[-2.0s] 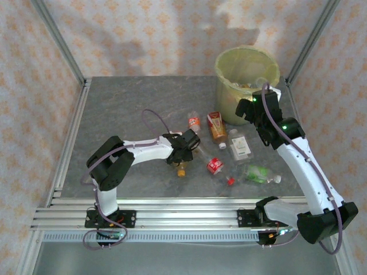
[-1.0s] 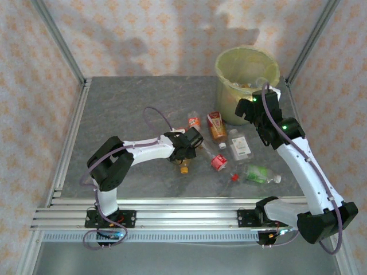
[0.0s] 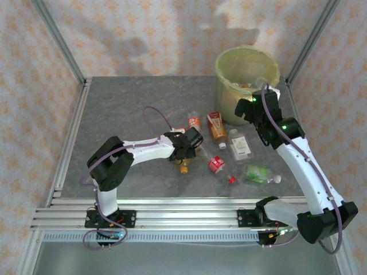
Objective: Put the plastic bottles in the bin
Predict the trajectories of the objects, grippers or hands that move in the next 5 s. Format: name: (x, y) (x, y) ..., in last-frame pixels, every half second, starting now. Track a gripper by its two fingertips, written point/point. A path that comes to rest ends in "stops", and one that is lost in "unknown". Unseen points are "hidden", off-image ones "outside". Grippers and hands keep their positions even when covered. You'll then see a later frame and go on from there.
orange juice bottle: (182, 149) (179, 143) (182, 127) (190, 119) (195, 118) (198, 114) (207, 102) (221, 86) (235, 70) (238, 68) (239, 70)
robot's left gripper: (176, 154)/(189, 151) (174, 148)/(187, 146) (173, 133)/(187, 134) (187, 121)/(199, 125) (193, 120)/(204, 126) (192, 119)/(206, 125) (180, 107)/(198, 115) (168, 111)/(188, 116) (163, 113)/(184, 116) stops
robot's right gripper: (244, 105)/(266, 113) (243, 106)/(265, 114) (225, 100)/(245, 108) (205, 94)/(219, 102) (194, 100)/(208, 106) (191, 103)/(199, 107) (213, 64)/(222, 68) (246, 35)/(257, 42) (253, 35)/(263, 42) (243, 53)/(254, 64) (250, 47)/(265, 60)

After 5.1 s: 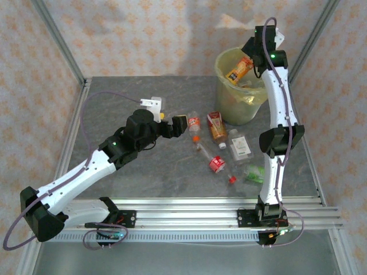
clear cola bottle with red label: (215, 162) (215, 162) (215, 162) (215, 162) (215, 162) (212, 164) (207, 165) (222, 122) (236, 80) (252, 42) (252, 59)
robot's left gripper: (164, 114)/(184, 116) (155, 114)/(176, 112) (148, 118)/(168, 112) (139, 124)/(157, 113) (137, 127)/(154, 115) (136, 128)/(153, 116) (136, 128)/(153, 116) (134, 128)/(151, 116) (133, 128)/(151, 116) (136, 130)/(153, 118) (138, 131)/(155, 119)
robot's right gripper: (251, 47)/(266, 59) (229, 71)/(252, 77) (214, 125)/(238, 124) (204, 151)/(224, 146) (204, 162)/(222, 155) (203, 165)/(216, 159) (201, 165)/(209, 162) (193, 137)/(202, 134) (227, 74)/(238, 77) (246, 40)/(256, 46) (248, 52)/(256, 59)

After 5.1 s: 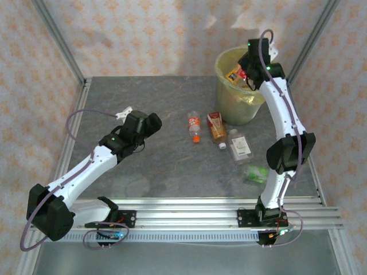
clear cola bottle with red label: (251, 65) (251, 72) (249, 80) stops
small clear bottle with orange cap: (194, 126) (194, 126) (194, 126) (194, 126) (194, 126) (194, 126) (194, 126) (194, 126) (190, 126) (188, 127) (185, 121)
robot's left gripper: (138, 131)/(155, 119) (140, 131)/(157, 119) (140, 131)/(157, 119) (146, 130)/(164, 120) (167, 127)/(187, 123) (173, 124)/(193, 122) (180, 128)/(199, 128) (181, 128)/(200, 128) (181, 130)/(195, 130) (181, 131)/(190, 130) (180, 118)/(190, 118)
robot's right gripper: (247, 60)/(254, 67) (250, 63)/(260, 75) (255, 45)/(272, 59) (249, 57)/(269, 68) (253, 81)/(275, 92) (259, 104)/(279, 116) (259, 115)/(279, 128) (257, 118)/(277, 131) (257, 120)/(277, 133) (255, 120)/(275, 133) (247, 117)/(266, 129)

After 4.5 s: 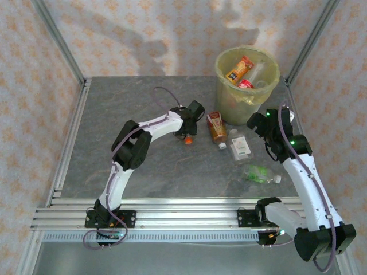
small clear bottle with orange cap: (188, 127) (185, 121) (183, 114) (181, 107) (184, 107) (185, 109) (187, 111) (200, 101) (232, 64) (239, 58) (235, 66)
robot's left gripper: (181, 131)/(190, 130) (180, 118)/(190, 118) (175, 109)/(185, 109) (177, 107)/(187, 110) (183, 107)/(192, 111) (186, 108)/(194, 113) (188, 110)/(196, 116) (183, 105)/(199, 116) (174, 100)/(192, 110) (169, 102)/(188, 111) (169, 103)/(188, 111)
robot's right gripper: (255, 120)/(274, 133) (247, 117)/(266, 129) (238, 111)/(257, 121) (221, 103)/(238, 112) (194, 101)/(210, 104) (182, 101)/(195, 104) (181, 100)/(191, 102) (190, 95)/(199, 97) (232, 49)/(243, 55) (243, 40)/(256, 44) (236, 58)/(249, 60)

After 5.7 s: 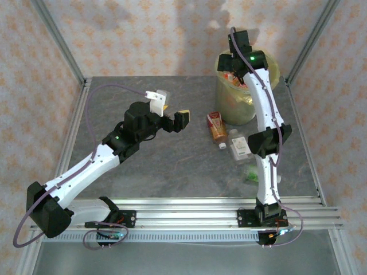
red and gold bottle with white cap: (217, 129) (217, 129) (217, 129) (217, 129) (217, 129) (217, 129) (217, 129) (211, 128) (201, 125) (197, 110) (219, 66)
robot's left gripper: (168, 103)/(188, 111) (163, 104)/(183, 109) (136, 110)/(158, 105) (131, 119)/(151, 109) (128, 129)/(147, 119) (124, 131)/(142, 119) (123, 132)/(142, 121) stops
robot's right gripper: (224, 65)/(244, 67) (220, 63)/(243, 67) (215, 89)/(239, 89) (209, 119)/(233, 117) (203, 133)/(225, 131) (203, 138)/(223, 134) (204, 131)/(223, 128) (205, 133)/(221, 130) (200, 133)/(210, 131) (188, 117)/(199, 115) (213, 69)/(227, 68)

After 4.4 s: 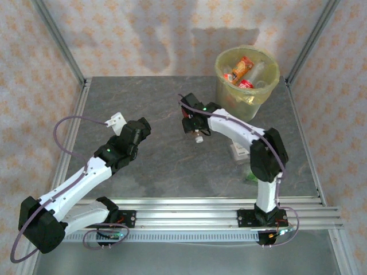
red and gold bottle with white cap: (192, 120) (214, 69) (236, 54) (242, 61) (237, 70) stops
clear square bottle with white label: (240, 147) (240, 147) (240, 147) (240, 147) (240, 147) (240, 147) (240, 147) (240, 147) (240, 147) (237, 143) (230, 142)
robot's right gripper: (189, 126)/(200, 124) (206, 77)/(220, 75) (229, 57)/(243, 57) (237, 65)/(251, 64) (232, 68)/(251, 66) (230, 70)/(249, 68) (236, 98)/(260, 101) (239, 136)/(262, 141) (233, 147)/(254, 149) (230, 145)/(250, 145) (228, 143)/(248, 142)

